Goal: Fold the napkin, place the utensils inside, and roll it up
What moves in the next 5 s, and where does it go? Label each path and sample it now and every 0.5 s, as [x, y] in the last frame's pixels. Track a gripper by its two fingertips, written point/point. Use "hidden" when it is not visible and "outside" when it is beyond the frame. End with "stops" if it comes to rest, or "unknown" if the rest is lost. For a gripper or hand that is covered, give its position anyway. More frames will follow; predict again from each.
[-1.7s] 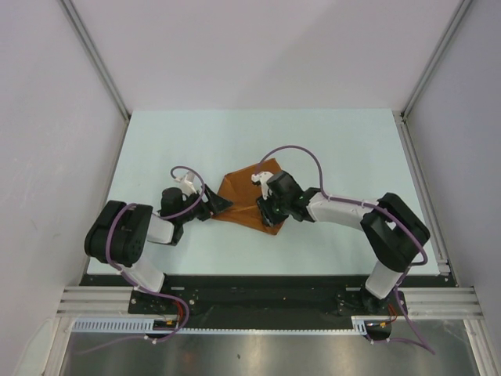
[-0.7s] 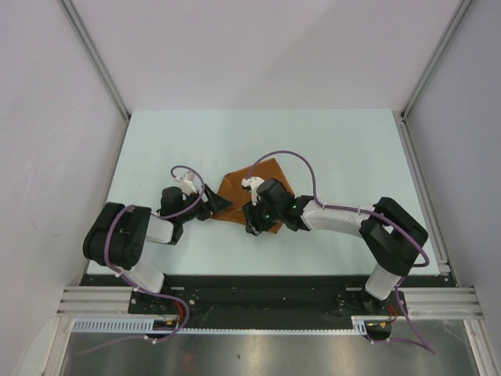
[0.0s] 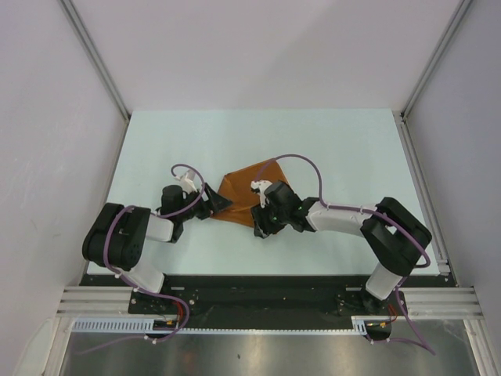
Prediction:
robot's left gripper: [220, 207]/[231, 201] [220, 207]/[232, 201] [221, 206]/[233, 201] [221, 205]/[234, 200] [221, 205]/[234, 200] [221, 206]/[233, 200] [218, 204]/[231, 198] [208, 205]/[223, 199] [207, 209]/[222, 203] [209, 212]/[220, 208] [213, 212]/[222, 208]
robot's right gripper: [255, 233]/[265, 227] [251, 225]/[261, 219] [262, 233]/[271, 228] [254, 237]/[265, 228] [241, 223]/[252, 210] [242, 221]/[253, 210] [244, 221]/[249, 215] stops

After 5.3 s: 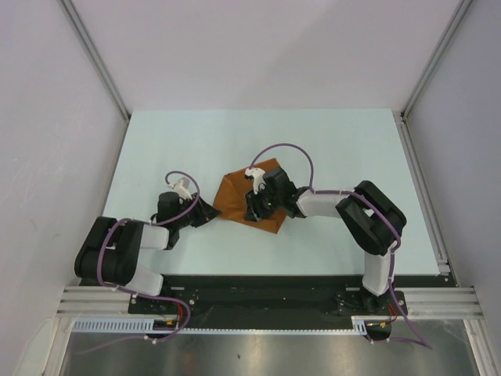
robot's left gripper: [216, 212]/[219, 211] [219, 209]/[219, 209] [222, 209]/[222, 209] [222, 209]/[222, 209] [222, 210]/[222, 210] [222, 210]/[222, 210] [223, 208]/[223, 208] [212, 198]/[228, 193] [216, 210]/[230, 206] [240, 212]/[251, 207] [241, 206]/[252, 201]
robot's right gripper: [246, 218]/[252, 214] [244, 220]/[255, 212] [233, 225]/[246, 209] [237, 236]/[246, 220] [239, 233]/[248, 216] [241, 225]/[251, 209] [246, 225]/[248, 222] [251, 223]/[251, 223] stops

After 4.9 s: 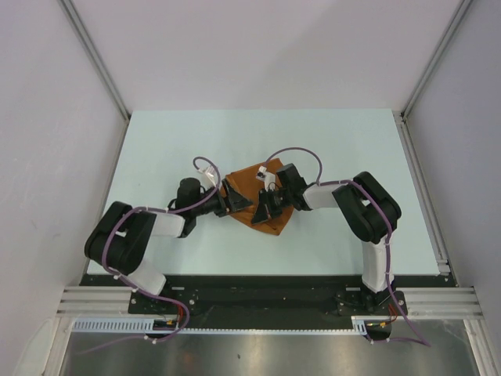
robot's left gripper: [242, 207]/[252, 202] [236, 206]/[247, 203] [234, 207]/[246, 205] [234, 207]/[246, 205] [234, 207]/[246, 205] [234, 207]/[246, 205] [234, 207]/[245, 205] [234, 207]/[245, 205] [233, 207]/[245, 204] [211, 194]/[226, 190] [211, 211]/[221, 207]
robot's right gripper: [253, 222]/[253, 222] [253, 222]/[253, 222] [253, 221]/[258, 220] [247, 219]/[259, 210] stops

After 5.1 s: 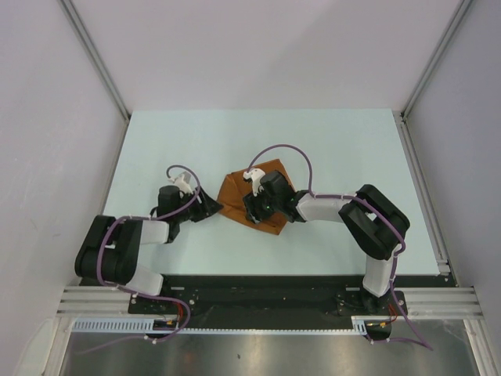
robot's left gripper: [213, 209]/[222, 205] [216, 206]/[221, 204] [216, 205]/[219, 204] [216, 205]/[219, 204] [216, 205]/[219, 204] [216, 205]/[221, 203] [205, 200]/[220, 193] [200, 204]/[216, 198] [203, 213]/[219, 208] [214, 215]/[221, 213] [219, 213]/[219, 213]
robot's right gripper: [248, 217]/[258, 209] [247, 217]/[258, 209] [249, 219]/[264, 207] [235, 224]/[243, 212] [239, 227]/[245, 216] [241, 222]/[246, 213] [243, 217]/[243, 217] [242, 229]/[242, 229] [243, 228]/[243, 228] stops

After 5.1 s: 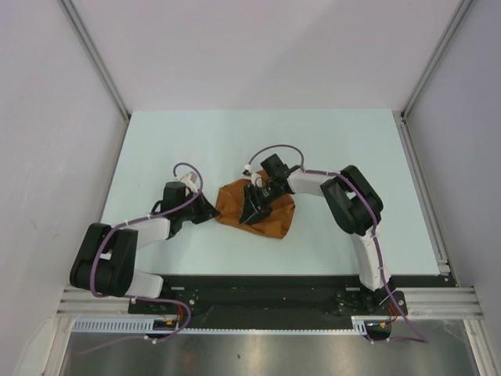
robot's left gripper: [219, 213]/[219, 213] [219, 214]/[219, 214] [219, 214]/[219, 214] [219, 214]/[219, 214] [220, 214]/[220, 214] [219, 214]/[222, 212] [206, 204]/[222, 197] [202, 214]/[218, 208] [208, 215]/[222, 210] [214, 211]/[224, 208] [220, 207]/[220, 207]
robot's right gripper: [240, 223]/[246, 224] [232, 231]/[244, 220] [242, 239]/[251, 223] [242, 235]/[249, 217] [243, 233]/[249, 218] [246, 226]/[246, 226] [247, 224]/[247, 224] [244, 227]/[244, 227] [248, 225]/[248, 225] stops

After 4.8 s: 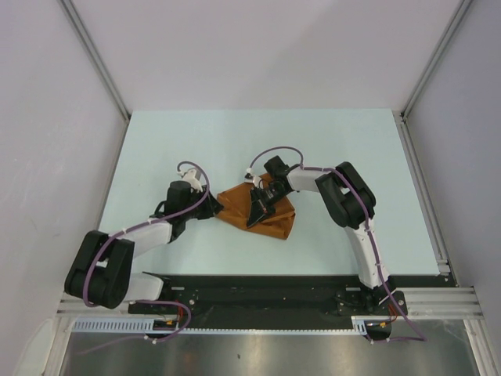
robot's left gripper: [218, 207]/[222, 206] [221, 205]/[221, 205] [221, 206]/[221, 206] [222, 206]/[222, 206] [223, 205]/[223, 205] [223, 205]/[223, 205] [222, 203]/[225, 202] [207, 201]/[223, 197] [214, 213]/[226, 210] [224, 213]/[224, 213] [225, 212]/[225, 212]
robot's right gripper: [248, 226]/[248, 226] [246, 224]/[249, 225] [244, 213]/[251, 212] [239, 218]/[250, 205] [237, 225]/[243, 211] [240, 227]/[247, 212] [244, 220]/[247, 214] [244, 223]/[246, 221] [244, 227]/[245, 225] [241, 230]/[248, 223] [241, 235]/[252, 219]

